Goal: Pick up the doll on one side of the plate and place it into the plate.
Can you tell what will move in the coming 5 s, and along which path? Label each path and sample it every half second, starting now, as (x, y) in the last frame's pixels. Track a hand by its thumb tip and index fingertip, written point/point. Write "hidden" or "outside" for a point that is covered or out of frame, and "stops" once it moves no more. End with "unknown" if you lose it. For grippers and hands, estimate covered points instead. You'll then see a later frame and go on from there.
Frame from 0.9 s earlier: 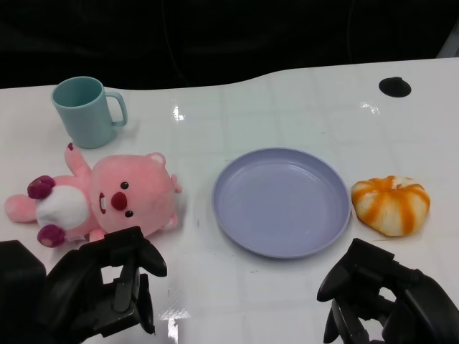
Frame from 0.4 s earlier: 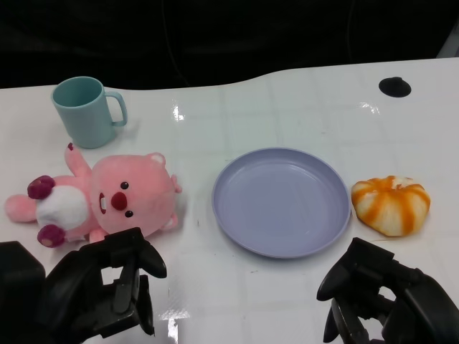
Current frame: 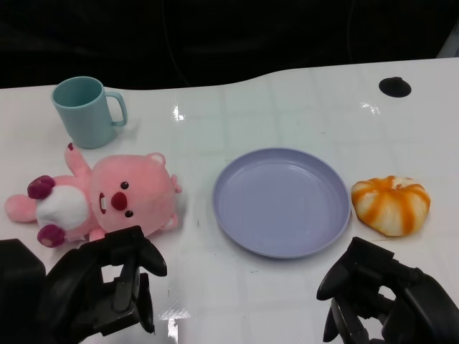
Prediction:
pink plush doll: (100, 200) (100, 200) (100, 200) (100, 200) (100, 200) (100, 200) (98, 195) (96, 191) (101, 192) (120, 184) (149, 165)
left robot hand: (152, 332)/(164, 274) (153, 322)/(164, 267) (159, 266)/(160, 214) (131, 214)/(140, 158) (96, 214)/(100, 132) (80, 224)/(86, 149) (70, 223)/(82, 163) (66, 220)/(81, 171) (76, 219)/(86, 173) (98, 213)/(104, 163) (128, 195)/(133, 141)

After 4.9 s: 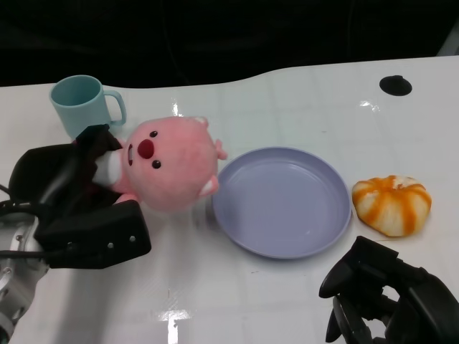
pink plush doll: (137, 168) (198, 150) (226, 157) (253, 164) (275, 175) (271, 197) stops
left robot hand: (116, 199)/(120, 145) (173, 178)/(181, 123) (198, 183)/(208, 129) (224, 188)/(236, 135) (241, 192)/(257, 138) (228, 198)/(249, 141) (212, 226)/(226, 166) (197, 254)/(204, 192) (186, 279)/(189, 216) (183, 301)/(185, 237) (179, 323)/(180, 259)
right robot hand: (328, 342)/(321, 296) (325, 341)/(318, 295) (322, 342)/(315, 297) (320, 343)/(312, 299) (318, 343)/(310, 301) (318, 343)/(309, 299) (318, 343)/(310, 298) (319, 342)/(310, 297) (322, 342)/(314, 297) (328, 341)/(321, 297) (335, 341)/(328, 297)

